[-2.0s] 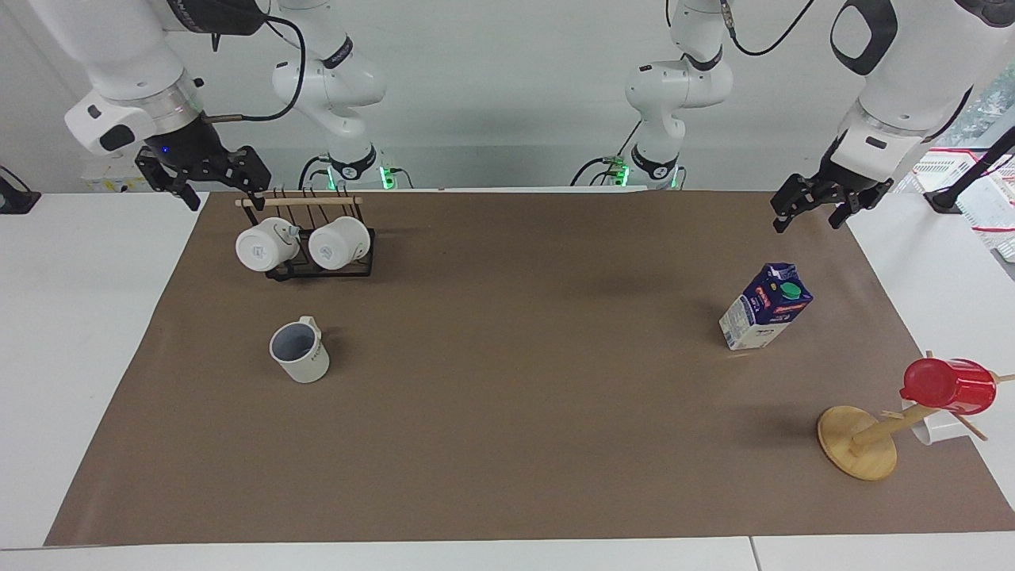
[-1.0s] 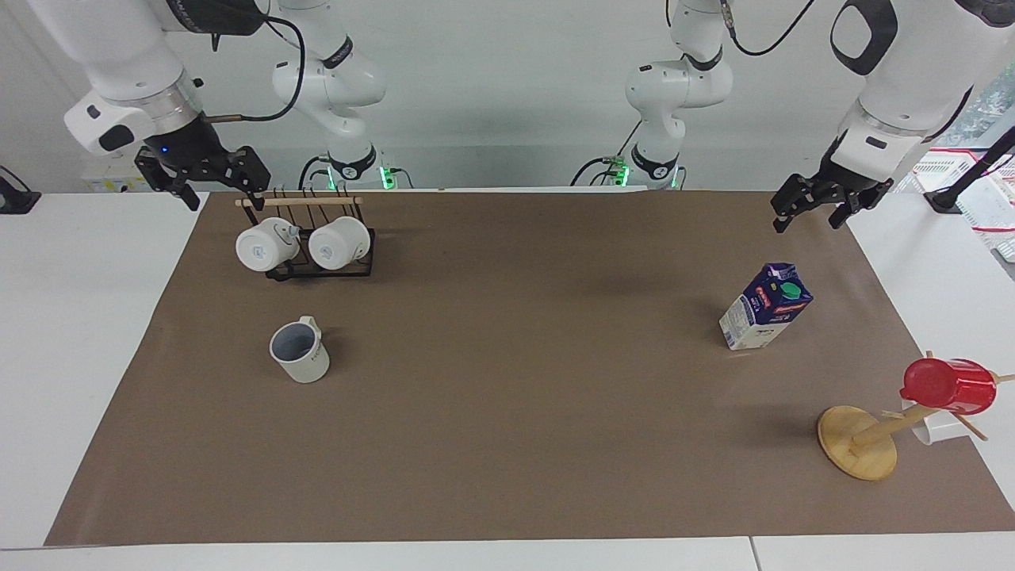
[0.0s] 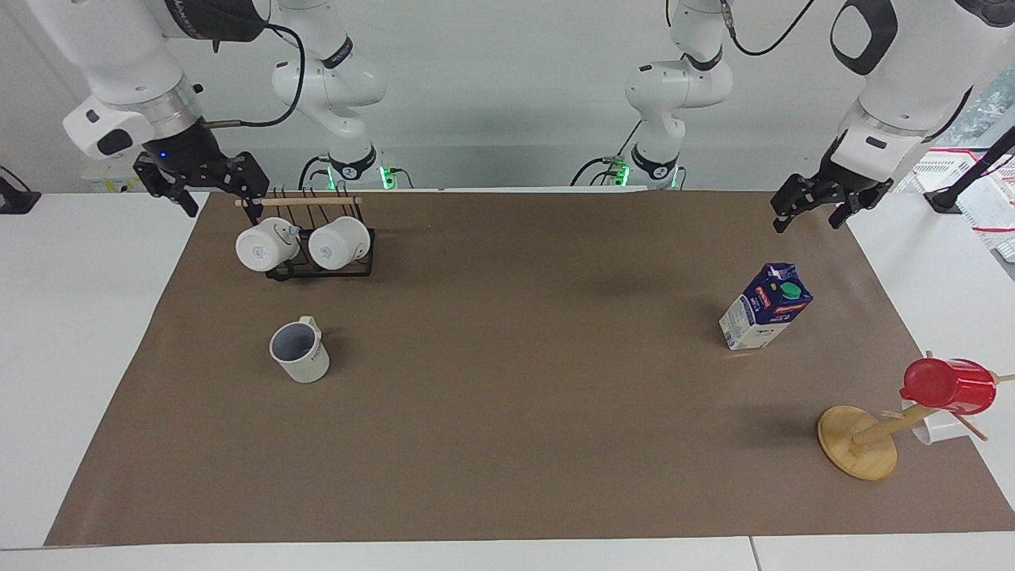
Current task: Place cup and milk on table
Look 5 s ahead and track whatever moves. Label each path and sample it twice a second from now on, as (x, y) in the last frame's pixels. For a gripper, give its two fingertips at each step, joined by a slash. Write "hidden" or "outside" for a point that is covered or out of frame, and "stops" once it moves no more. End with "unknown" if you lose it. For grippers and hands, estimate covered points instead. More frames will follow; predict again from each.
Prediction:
white mug with grey inside: (300, 349) (300, 349) (300, 349) (300, 349) (307, 348) (335, 345) (435, 328) (468, 319) stops
robot's left gripper: (782, 228)/(834, 224) (782, 228)/(834, 224) (782, 228)/(834, 224) (782, 228)/(834, 224) (781, 227)/(832, 223) (782, 227)/(833, 223) (782, 231)/(833, 226) (787, 257)/(835, 251) (772, 289)/(816, 283) (769, 294)/(803, 288) (783, 292)/(803, 289)
robot's right gripper: (197, 211)/(257, 211) (191, 258)/(249, 257) (216, 351)/(269, 343) (246, 366)/(293, 354) (276, 365)/(289, 361) (300, 359)/(302, 358) (415, 339)/(417, 339) (452, 331)/(453, 330) (459, 324)/(461, 323) (455, 328)/(457, 326) (439, 325)/(472, 312)

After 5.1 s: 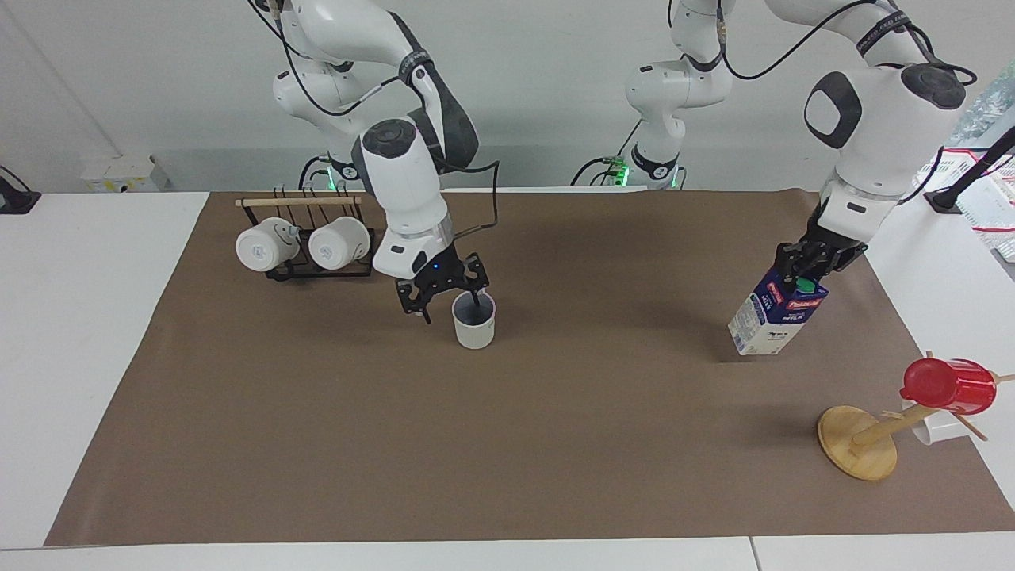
blue and white milk carton: (776, 311) (740, 324) (625, 326) (558, 319) (533, 310) (527, 306) stops
robot's left gripper: (787, 289)/(808, 286) (746, 296)/(770, 295) (619, 306)/(642, 303) (544, 298)/(565, 295) (521, 288)/(542, 285) (517, 287)/(537, 283) (512, 286)/(532, 282) (505, 285)/(540, 278) (522, 264)/(571, 253) (630, 261)/(677, 249) (725, 247)/(776, 241)
robot's right gripper: (431, 321)/(473, 306) (331, 291)/(386, 285) (252, 254)/(304, 258) (194, 221)/(249, 226) (188, 206)/(248, 210) (196, 211)/(257, 214) stops

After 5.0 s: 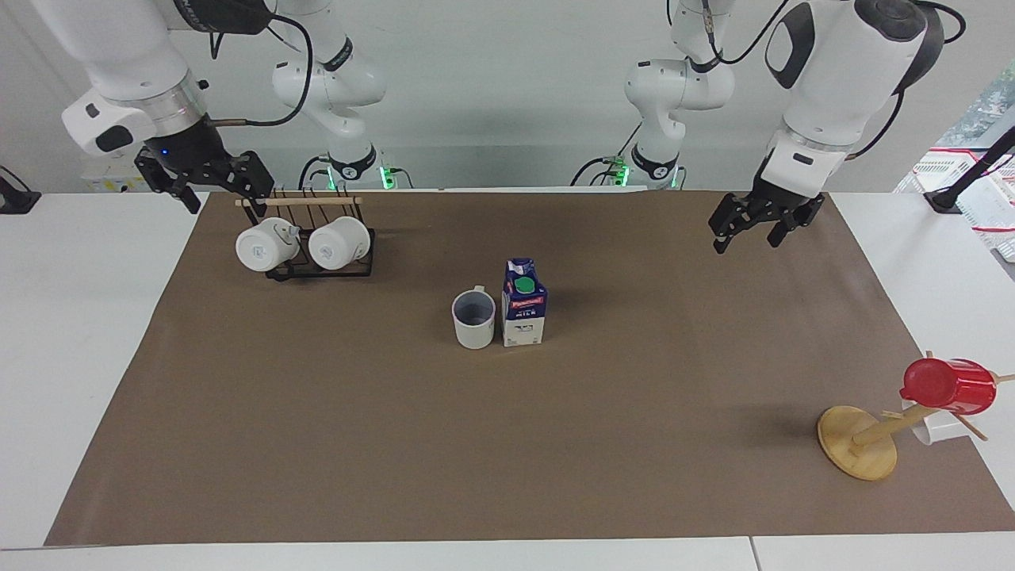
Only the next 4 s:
robot's left gripper: (723, 249)/(773, 243) (765, 220)/(816, 214) (775, 219)/(826, 214) (784, 220)/(834, 216) (807, 221)/(858, 216) (800, 209)/(852, 207) stops

